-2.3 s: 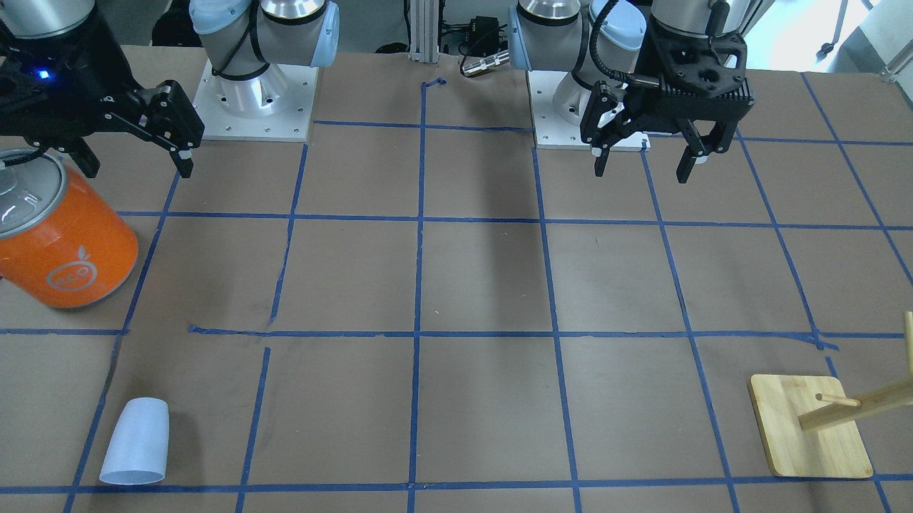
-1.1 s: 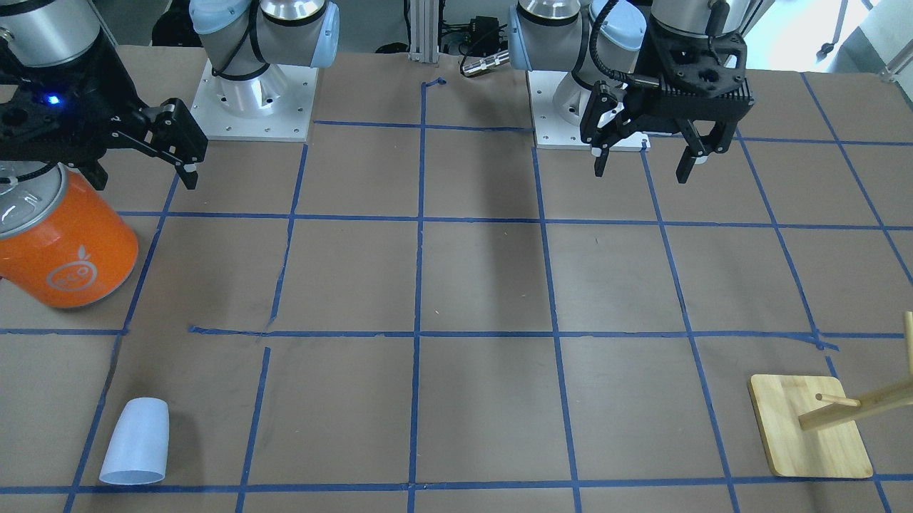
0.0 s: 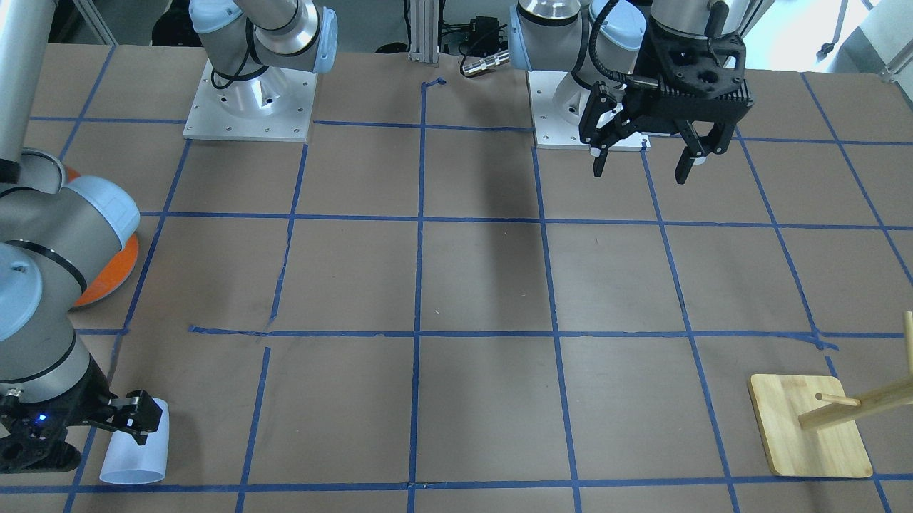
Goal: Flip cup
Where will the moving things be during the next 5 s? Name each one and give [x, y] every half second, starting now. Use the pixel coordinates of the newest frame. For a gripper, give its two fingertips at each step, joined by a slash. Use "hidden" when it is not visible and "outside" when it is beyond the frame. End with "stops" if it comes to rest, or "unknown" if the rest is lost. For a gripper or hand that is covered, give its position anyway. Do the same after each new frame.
light blue cup: [137, 442] [137, 442] [137, 442] [137, 442] [137, 442] [137, 442] [139, 442] [215, 432] [320, 419] [378, 398] [424, 376]
robot's left gripper: [674, 180]/[599, 174] [674, 180]/[599, 174] [674, 180]/[599, 174] [674, 180]/[599, 174] [675, 180]/[600, 174] [674, 180]/[599, 173] [674, 180]/[600, 173] [670, 177]/[596, 173] [656, 175]/[585, 173] stops
robot's right gripper: [141, 436]/[65, 437] [148, 458]/[77, 463] [169, 453]/[103, 459] [172, 450]/[106, 456] [172, 455]/[108, 461] [167, 458]/[117, 462] [155, 461]/[134, 463] [203, 455]/[186, 458] [336, 423]/[319, 427] [413, 391]/[398, 394] [440, 375]/[426, 375]

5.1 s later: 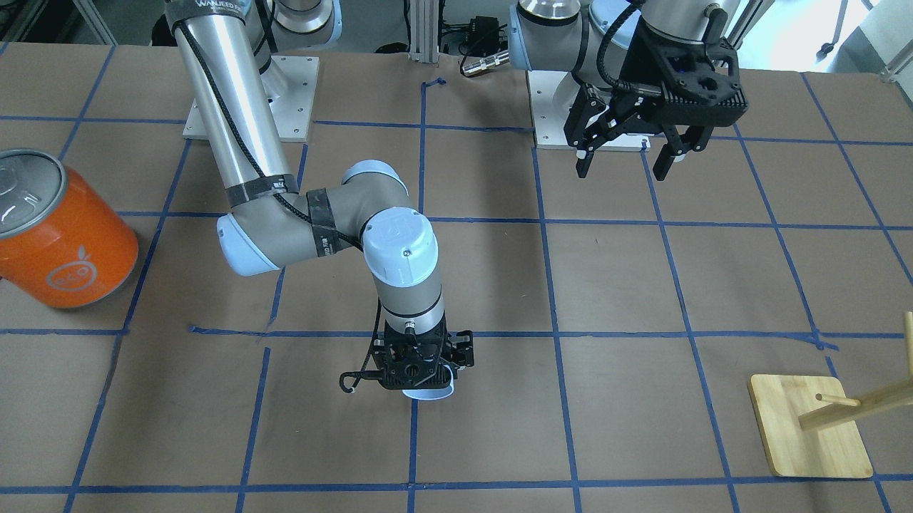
light blue cup: [429, 373] [440, 369] [452, 366] [455, 356] [457, 345] [459, 334] [454, 332] [453, 334] stops
robot's right gripper: [443, 374]/[428, 374] [461, 367]/[446, 367] [460, 368]/[446, 370] [454, 360]/[442, 368] [472, 342]/[466, 354] [476, 331]/[475, 343] [469, 331]/[470, 344] [465, 329]/[466, 342] [465, 321]/[466, 349] [467, 312]/[467, 355] [455, 312]/[445, 361]

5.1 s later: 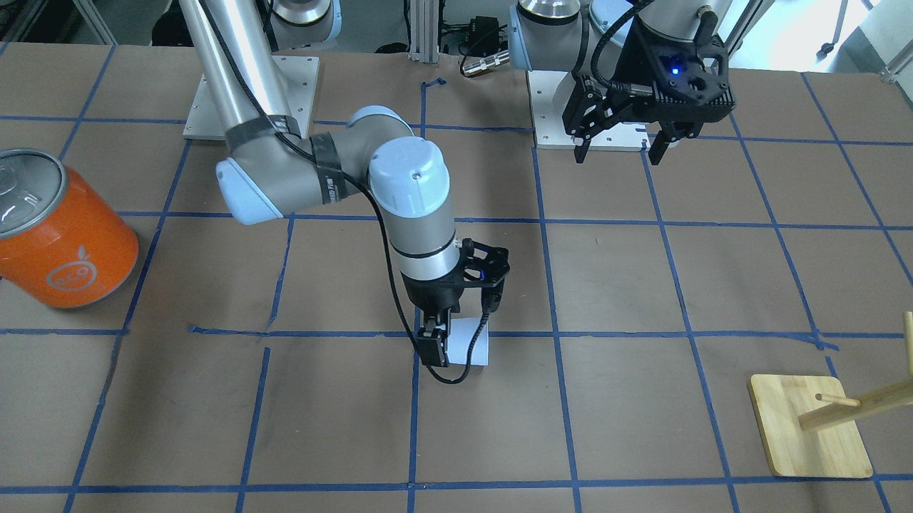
light blue cup: [455, 341] [455, 334] [455, 332] [455, 332] [455, 332] [455, 332] [462, 338] [489, 373] [551, 400] [629, 416] [652, 413]
robot's left gripper: [648, 161]/[580, 159] [644, 182]/[579, 182] [625, 245]/[566, 244] [557, 305]/[508, 293] [516, 328]/[474, 313] [490, 333]/[465, 324] [478, 332]/[471, 329] [488, 366]/[485, 366] [547, 401]/[544, 400] [625, 403]/[623, 401] [637, 391]/[635, 389]
robot's right gripper: [449, 310]/[436, 359] [322, 261]/[272, 312] [208, 178]/[129, 212] [137, 156]/[48, 168] [129, 166]/[42, 164] [180, 193]/[91, 190] [232, 199]/[145, 201] [241, 194]/[159, 196] [237, 186]/[155, 186] [226, 185]/[141, 182] [222, 188]/[136, 185]

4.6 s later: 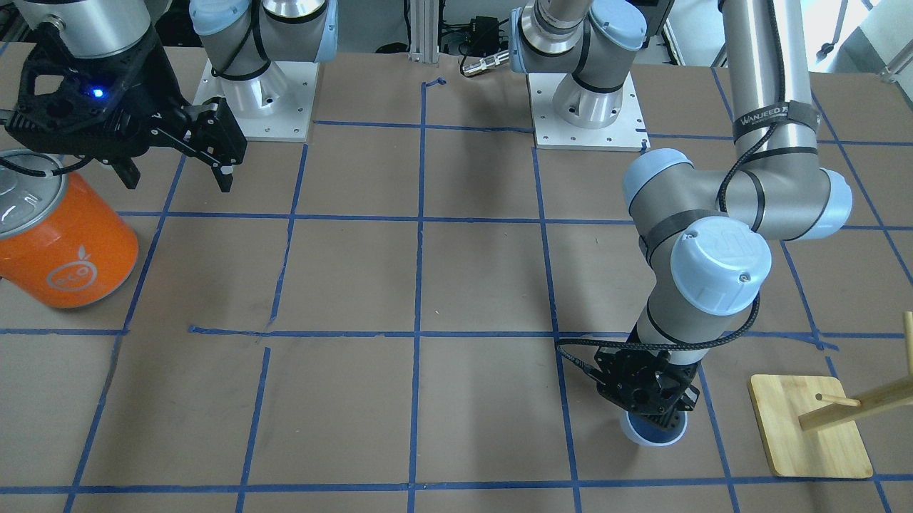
light blue cup: [652, 420] [653, 410] [653, 400] [651, 393] [649, 385] stops
robot's left gripper: [632, 399]/[629, 398] [636, 388]/[634, 386] [634, 385]/[630, 383] [664, 386]/[617, 362] [651, 303]/[583, 277] [634, 195]/[559, 181] [633, 182]/[560, 174] [632, 183]/[559, 174] [632, 184]/[559, 181] [634, 180]/[561, 178] [636, 178]/[563, 176]

